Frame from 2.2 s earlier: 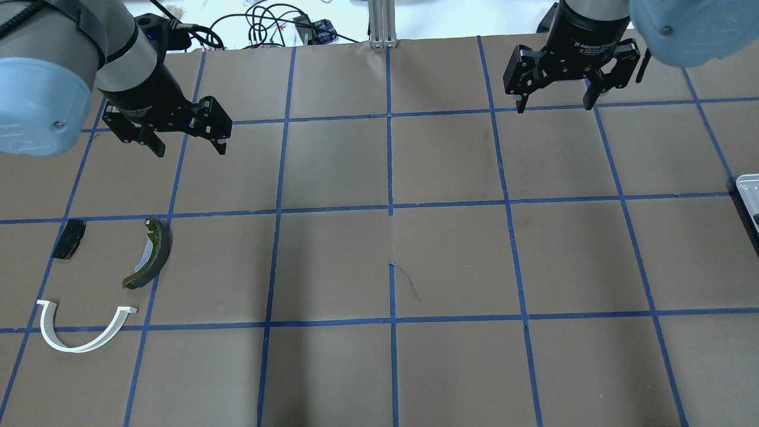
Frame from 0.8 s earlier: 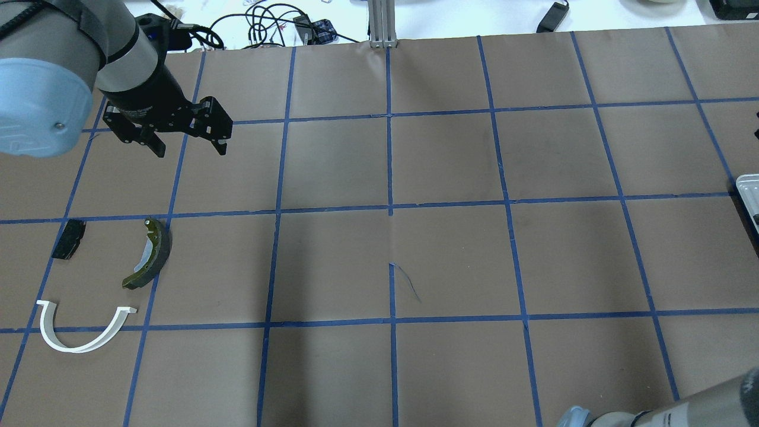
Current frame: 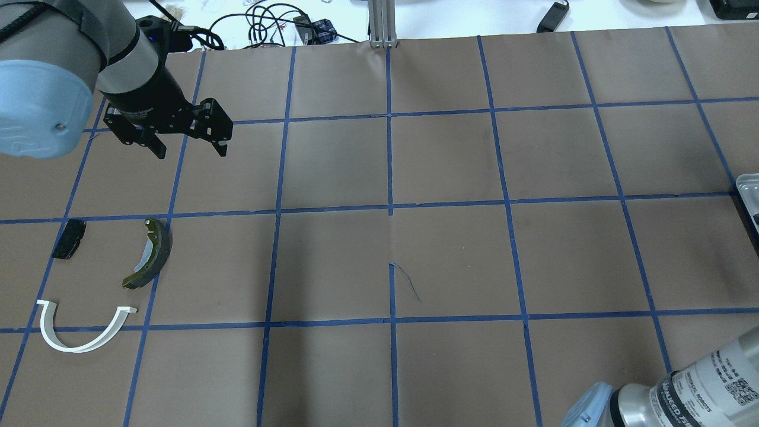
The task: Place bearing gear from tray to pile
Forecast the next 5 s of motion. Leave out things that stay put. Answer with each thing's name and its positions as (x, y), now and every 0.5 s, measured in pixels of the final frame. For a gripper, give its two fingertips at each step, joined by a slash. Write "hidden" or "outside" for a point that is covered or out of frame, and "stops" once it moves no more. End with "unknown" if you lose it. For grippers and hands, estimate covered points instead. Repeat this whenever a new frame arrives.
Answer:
small black bearing gear: hidden hidden hidden hidden hidden (594, 132) (455, 168) (382, 202) (365, 213) stops
robot's left gripper: (167, 155)/(222, 152) (167, 155)/(223, 152) (167, 155)/(223, 153) (167, 155)/(223, 152) (167, 155)/(223, 152) (166, 155)/(222, 153) (167, 156)/(223, 153) (167, 155)/(223, 153) (166, 156)/(221, 153) (188, 162)/(240, 159) (268, 172)/(316, 170)
robot's right gripper: outside outside outside outside outside (616, 131)/(628, 128) (451, 168)/(463, 168) (373, 212)/(384, 213) (374, 198)/(402, 199) (498, 140)/(541, 134) (650, 143)/(686, 123)

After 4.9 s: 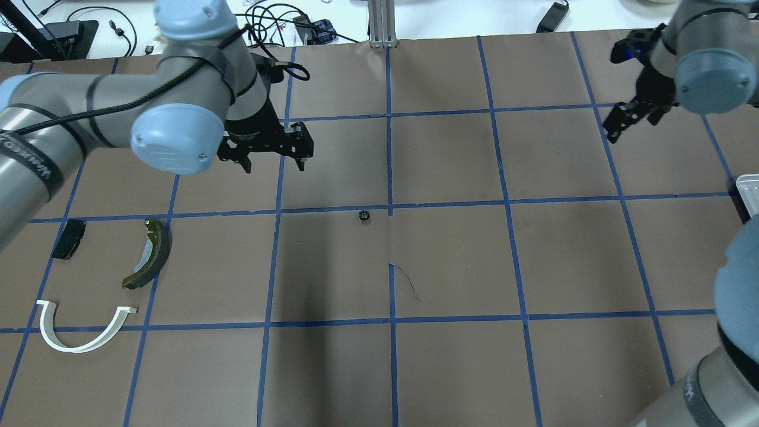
small black bearing gear: (364, 215) (364, 215) (364, 215) (364, 215) (364, 215) (364, 215) (348, 199) (294, 175) (210, 156) (131, 177) (111, 208)
robot's left gripper: (252, 169)/(300, 167) (315, 186)/(359, 184) (339, 200)/(376, 199) (344, 208)/(375, 208) (347, 212)/(373, 212) (353, 214)/(369, 215) (350, 203)/(360, 203) (300, 165)/(311, 165) (208, 150)/(219, 151) (120, 174)/(131, 174) (104, 210)/(114, 210)
robot's right gripper: (620, 138)/(659, 120) (753, 171)/outside outside outside outside outside outside outside outside outside (758, 179)/outside

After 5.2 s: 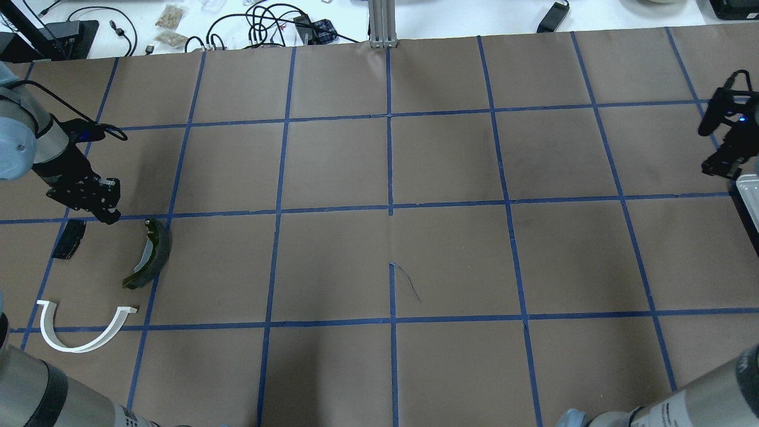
small black bearing gear: (110, 219) (113, 230) (118, 239) (120, 241) (122, 244) (125, 247) (125, 247) (125, 247) (125, 247) (125, 247) hidden
small black bearing gear: hidden hidden (472, 177) (391, 206) (374, 217) (358, 227) stops
robot's left gripper: (106, 218)/(117, 217) (110, 232)/(120, 231) (114, 239)/(124, 238) (116, 241)/(126, 240) (111, 242)/(131, 240) (94, 216)/(133, 212) (131, 153)/(174, 151) (219, 137)/(263, 134) (308, 166)/(351, 166) (336, 203)/(377, 202) (339, 216)/(376, 216)
robot's right gripper: (718, 167)/(722, 158) (583, 157)/(591, 150) (471, 179)/(481, 175) (390, 211)/(401, 209) (358, 227)/(371, 226) (373, 181)/(416, 180) (466, 98)/(519, 97) (510, 98)/(571, 97) (519, 117)/(579, 113) (518, 114)/(577, 110) (520, 123)/(579, 119)

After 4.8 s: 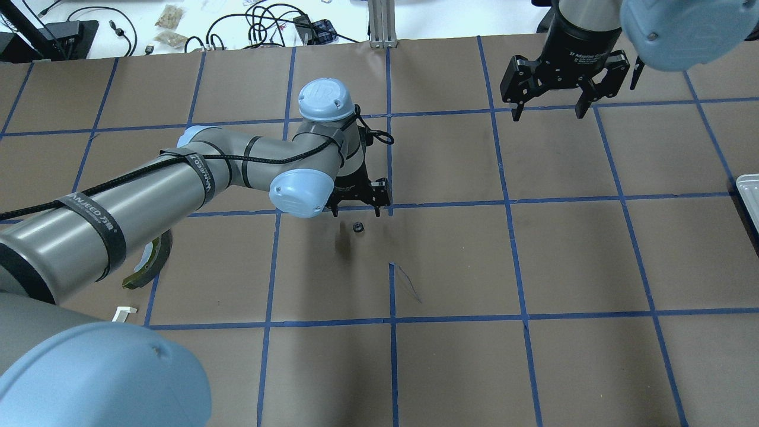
small black bearing gear: (358, 227) (358, 227) (358, 227) (351, 221) (323, 199) (296, 177) (228, 178) (129, 196) (97, 224) (110, 241) (111, 245)
robot's left gripper: (338, 213)/(376, 213) (340, 218)/(375, 218) (342, 221)/(374, 221) (345, 223)/(371, 223) (351, 221)/(361, 221) (313, 184)/(323, 183) (209, 151)/(219, 150) (109, 181)/(118, 180) (93, 221)/(101, 220) (109, 239)/(117, 238) (110, 241)/(118, 240)

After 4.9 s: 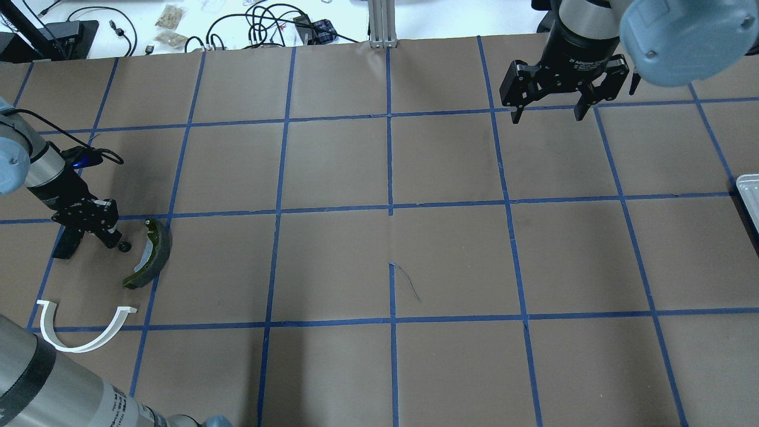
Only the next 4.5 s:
robot's left gripper: (110, 241)/(118, 240) (108, 243)/(117, 242) (108, 244)/(116, 243) (100, 243)/(118, 241) (74, 208)/(105, 206) (85, 135)/(130, 137) (138, 102)/(191, 107) (185, 125)/(239, 133) (169, 148)/(225, 154) (163, 156)/(220, 160)

